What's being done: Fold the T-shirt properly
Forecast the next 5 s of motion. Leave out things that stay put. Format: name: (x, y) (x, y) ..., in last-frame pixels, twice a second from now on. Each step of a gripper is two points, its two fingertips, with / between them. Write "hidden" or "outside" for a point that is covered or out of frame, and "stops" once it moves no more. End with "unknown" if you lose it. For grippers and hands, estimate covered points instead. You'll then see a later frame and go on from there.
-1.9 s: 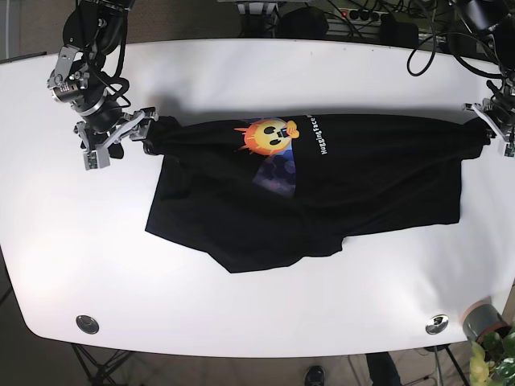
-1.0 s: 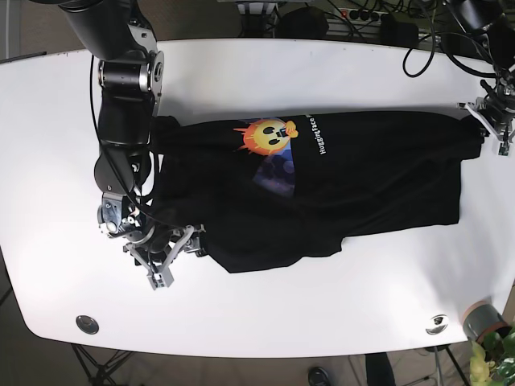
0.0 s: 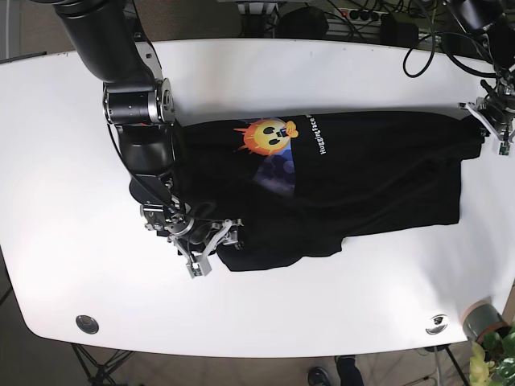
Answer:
black printed T-shirt: (307, 181) (308, 181) (307, 184) (299, 196) (299, 212) (314, 183) (313, 178) (312, 173) stops
robot's left gripper: (482, 136)/(480, 136) (482, 135)/(481, 135) (482, 135)/(480, 135) (490, 156)/(488, 156) (498, 217)/(496, 217) (499, 196)/(497, 195) (502, 173)/(500, 172) (503, 172)/(501, 172) (503, 172)/(501, 172) (500, 166)/(498, 165) (500, 166)/(498, 166)
robot's right gripper: (242, 243)/(214, 248) (253, 245)/(225, 249) (238, 248)/(235, 248) (218, 266)/(214, 267) (192, 273)/(188, 274) (204, 219)/(201, 220) (207, 183)/(194, 189) (217, 220)/(184, 233) (230, 224)/(201, 232) (241, 216)/(212, 224) (233, 214)/(230, 215)

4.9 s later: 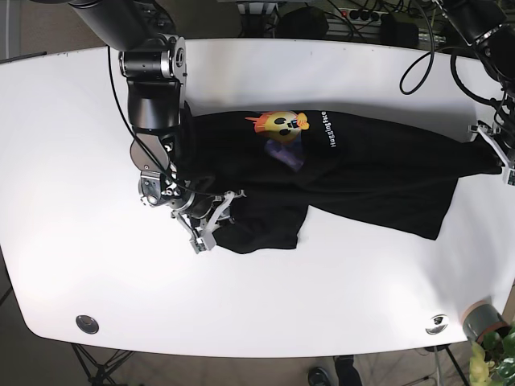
black printed T-shirt: (314, 170) (302, 186) (283, 214) (258, 267) (264, 336) (274, 336) (270, 272) (276, 237) (284, 203) (297, 177) (309, 169)
robot's left gripper: (500, 166)/(498, 165) (505, 189)/(503, 188) (484, 268)/(481, 267) (451, 333)/(449, 333) outside (487, 362)/(485, 361) (459, 264)/(457, 264) (448, 186)/(446, 185) (450, 124)/(448, 123) (467, 107)/(466, 106) (475, 105)/(474, 104)
robot's right gripper: (238, 215)/(226, 217) (221, 222)/(219, 223) (181, 305)/(178, 306) (143, 368)/(140, 369) outside outside (102, 294)/(99, 295) (106, 206)/(104, 207) (114, 157)/(111, 158) (113, 135)/(111, 136) (148, 150)/(144, 152)

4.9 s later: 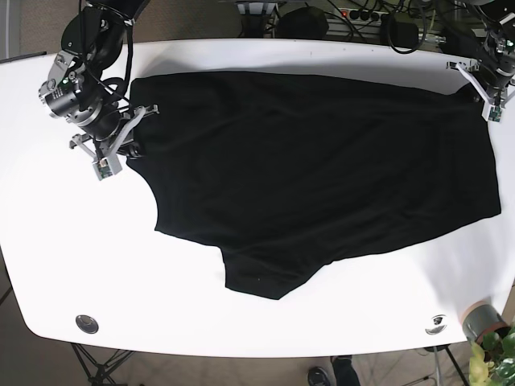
black printed T-shirt: (309, 169) (309, 169) (309, 169) (309, 169) (309, 169) (312, 173) (317, 179) (320, 185) (323, 183) stops
robot's left gripper: (476, 101)/(474, 101) (476, 106)/(474, 105) (471, 106)/(469, 105) (471, 106)/(469, 105) (471, 106)/(469, 106) (487, 116)/(485, 115) (483, 116)/(482, 115) (482, 106)/(480, 106) (486, 98)/(483, 98) (493, 103)/(473, 101) (492, 98)/(471, 95)
robot's right gripper: (138, 152)/(136, 153) (171, 125)/(133, 139) (166, 96)/(136, 106) (175, 79)/(146, 88) (164, 87)/(162, 88) (163, 121)/(161, 122) (160, 161)/(159, 162) (161, 183)/(160, 183) (171, 183)/(167, 184) (174, 184)/(146, 190) (166, 143)/(138, 144)

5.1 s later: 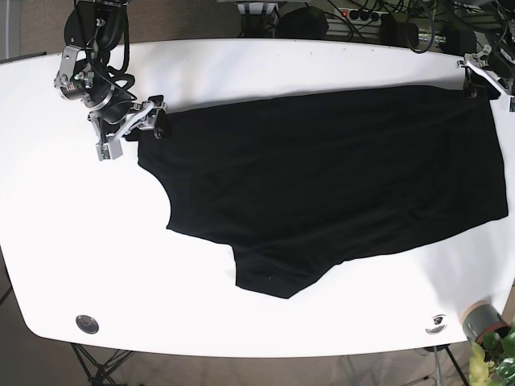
black printed T-shirt: (323, 179) (323, 179) (323, 179) (322, 180) (318, 173) (310, 154) (307, 143) (307, 148) stops
robot's left gripper: (489, 96)/(469, 94) outside/(501, 119) (503, 89)/(485, 92) (483, 97)/(466, 99) (471, 97)/(469, 97) (479, 75)/(476, 75) (491, 80)/(477, 78) (506, 124)/(487, 121) (507, 143)/(487, 140) (499, 165)/(478, 162) (498, 175)/(478, 173)
robot's right gripper: (166, 137)/(139, 138) (161, 134)/(135, 135) (179, 131)/(153, 132) (176, 131)/(154, 132) (165, 122)/(162, 123) (153, 83)/(150, 83) (152, 71)/(145, 71) (147, 105)/(124, 105) (132, 129)/(109, 131) (149, 189)/(126, 190) (181, 237)/(160, 238)

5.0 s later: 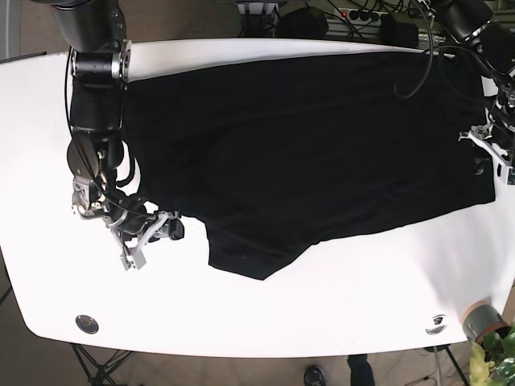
black printed T-shirt: (307, 150) (307, 150) (307, 150) (307, 150) (297, 157) (288, 159) (284, 158) (284, 157) (283, 157) (281, 158) (276, 163)
robot's left gripper: (498, 175)/(478, 173) (494, 168)/(474, 166) (493, 161)/(474, 159) (505, 174)/(486, 175) (496, 187)/(478, 187) (495, 198)/(474, 199) (482, 230)/(456, 238) (468, 223)/(443, 232) (474, 212)/(448, 221) (457, 222)/(431, 230) (444, 227)/(443, 227)
robot's right gripper: (181, 237)/(160, 238) (198, 241)/(178, 240) (239, 240)/(219, 240) (232, 236)/(229, 236) (219, 236)/(217, 236) (192, 225)/(190, 225) (189, 225)/(187, 225) (188, 223)/(186, 223) stops

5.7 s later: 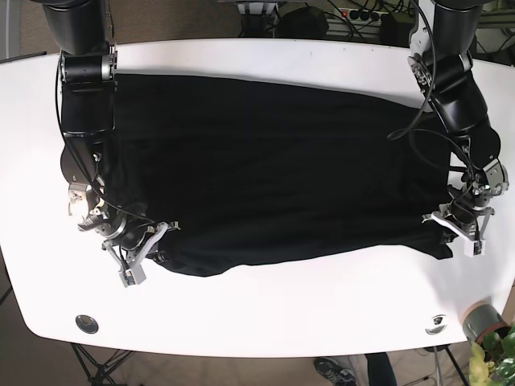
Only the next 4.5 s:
black printed T-shirt: (270, 170) (264, 159) (258, 146) (254, 135) (253, 133) (253, 133) (253, 133) (250, 133) (254, 131) (258, 129)
robot's left gripper: (444, 242)/(443, 243) (450, 229)/(449, 229) (448, 197)/(447, 196) (445, 161)/(444, 161) (457, 161)/(432, 158) (459, 175)/(433, 170) (454, 157)/(429, 154) (453, 155)/(429, 152) stops
robot's right gripper: (170, 255)/(168, 255) (148, 239)/(146, 240) (144, 192)/(141, 193) (153, 151)/(150, 152) (154, 170)/(113, 174) (157, 195)/(122, 189) (157, 188)/(150, 187) (138, 188)/(136, 188) (135, 153)/(133, 153) (123, 127)/(122, 127)

